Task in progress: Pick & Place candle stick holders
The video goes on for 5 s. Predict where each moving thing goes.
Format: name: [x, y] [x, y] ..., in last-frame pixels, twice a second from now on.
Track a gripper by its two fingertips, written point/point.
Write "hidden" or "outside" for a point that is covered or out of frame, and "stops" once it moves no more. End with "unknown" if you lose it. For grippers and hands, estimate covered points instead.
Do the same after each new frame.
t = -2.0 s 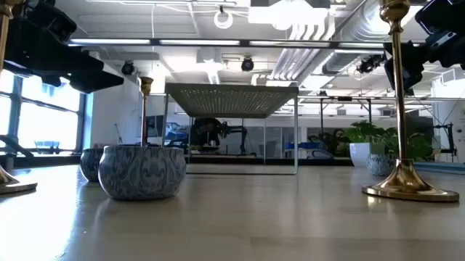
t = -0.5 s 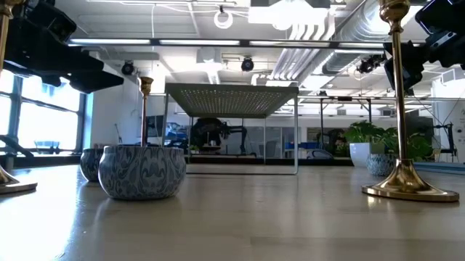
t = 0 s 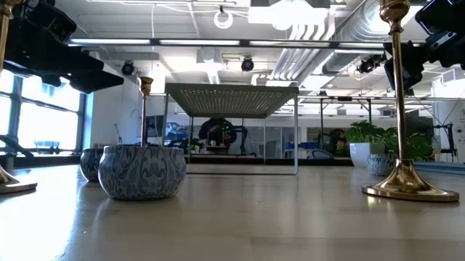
robot's left gripper: [123, 80]/[103, 67] [121, 79]/[96, 62] [121, 80]/[95, 63] [112, 79]/[72, 54] [113, 80]/[76, 56] [113, 79]/[75, 57] [123, 27]/[110, 12] [108, 28]/[121, 10] [106, 26]/[120, 14] [118, 33]/[122, 17] [108, 18]/[109, 8]
robot's right gripper: [415, 19]/[384, 46] [410, 14]/[380, 39] [396, 4]/[372, 26] [373, 20]/[362, 34] [375, 17]/[363, 33] [367, 28]/[360, 41] [365, 31]/[360, 43] [364, 36]/[359, 48] [364, 37]/[359, 49] [362, 41]/[359, 53] [361, 44]/[359, 56]

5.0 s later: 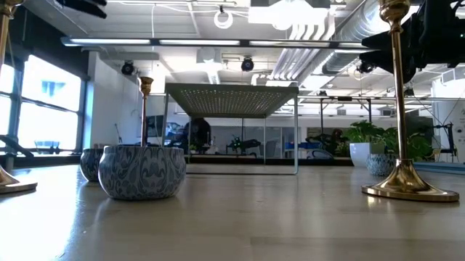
brass candlestick holder: [144, 126] [144, 126] [144, 126] [144, 126] [144, 126] [144, 126] [141, 126] [141, 103] [154, 50] [177, 14] [201, 51]
robot's left gripper: [108, 18]/[109, 8] [107, 63]/[118, 65] [117, 95]/[130, 98] [133, 95]/[140, 94] [151, 98]/[154, 94] [148, 104]/[153, 103] [151, 104]/[151, 104] [155, 89]/[155, 89] [155, 40]/[155, 40] outside [202, 39]/[202, 39]
robot's right gripper: [361, 44]/[359, 56] [360, 44]/[359, 57] [362, 41]/[359, 55] [366, 35]/[359, 50] [365, 41]/[359, 55] [365, 41]/[359, 55] [365, 41]/[359, 55] [365, 42]/[359, 56] [367, 42]/[359, 56] [370, 39]/[360, 53] [370, 44]/[360, 57]

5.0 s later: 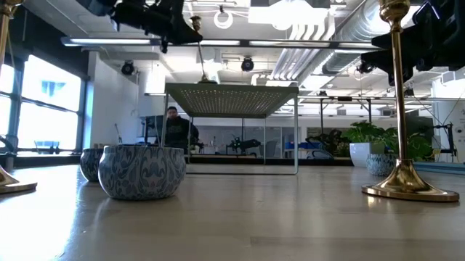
brass candlestick holder: [201, 51] [203, 61] [203, 64] [209, 71] stops
robot's left gripper: [202, 39]/[202, 39] [206, 51]/[206, 51] [205, 54]/[206, 54] [211, 64]/[212, 63] [212, 64]/[214, 61] [208, 69]/[215, 61] [188, 61]/[195, 51] [175, 60]/[180, 49] [169, 66]/[175, 54] [165, 70]/[170, 58] [160, 65]/[161, 50]
robot's right gripper: [370, 44]/[360, 57] [370, 53]/[361, 64] [370, 55]/[361, 65] [372, 57]/[362, 67] [371, 60]/[361, 70] [367, 64]/[360, 73] [367, 60]/[360, 69] [370, 50]/[360, 60] [375, 60]/[360, 67] [361, 44]/[357, 65] [380, 44]/[394, 67]

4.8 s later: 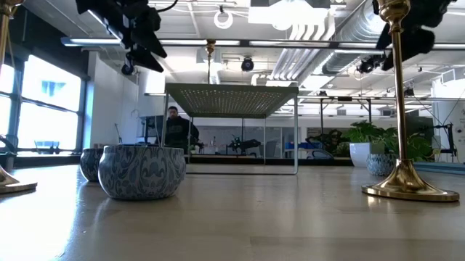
blue patterned candle cup: [381, 165] [381, 165] [381, 165] [381, 165] [381, 165] [381, 165] [381, 165] [381, 165] [378, 165] [379, 165] [378, 154]
robot's left gripper: [162, 70]/[165, 56] [159, 52]/[158, 35] [160, 38]/[154, 17] [160, 32]/[151, 9] stops
robot's right gripper: [377, 52]/[383, 71] [373, 55]/[396, 74] [367, 87]/[392, 96] [365, 111]/[389, 114] [371, 124]/[390, 124] [378, 149]/[397, 151] [376, 159]/[395, 162] [374, 159]/[397, 163] [370, 159]/[393, 164] [365, 163]/[388, 168] [375, 176]/[393, 178]

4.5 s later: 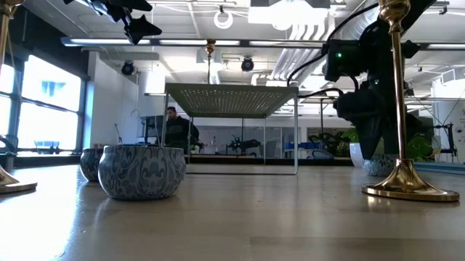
blue patterned candle cup: [379, 165] [378, 154] [377, 143] [376, 133] [334, 97] [292, 61] [261, 64] hidden hidden hidden hidden
robot's right gripper: [365, 163]/[388, 168] [375, 176]/[393, 178] [377, 176]/[392, 177] [379, 143]/[391, 144] [327, 69]/[341, 76] [282, 44]/[296, 53] [246, 65]/[259, 74] [244, 90]/[257, 95] [245, 101]/[258, 105] [241, 100]/[256, 106] [241, 91]/[255, 97]

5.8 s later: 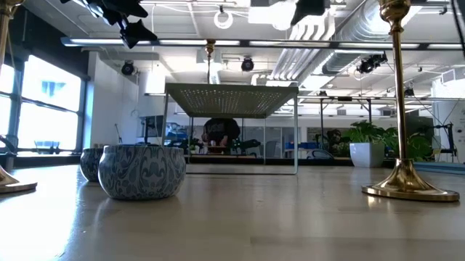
brass candlestick holder: [403, 100] [403, 100] [403, 100] [403, 100] [403, 100] [403, 100] [403, 100] [403, 100] [398, 98] [376, 77] [354, 51]
robot's left gripper: [156, 38]/[147, 16] [156, 37]/[147, 15] [160, 34]/[151, 12] [162, 32]/[153, 10] [162, 32]/[153, 10] [163, 31]/[155, 9] [163, 31]/[155, 9] [163, 31]/[155, 9] [162, 34]/[156, 11] [158, 50]/[160, 36] [171, 31]/[161, 8]
robot's right gripper: [283, 3]/[292, 26] outside/[364, 15] outside/[400, 32] outside/[427, 58] [436, 72]/[413, 117] [416, 64]/[388, 109] [398, 80]/[367, 113] [390, 70]/[360, 100] [381, 80]/[367, 94] [361, 78]/[360, 79] [326, 15]/[325, 15]

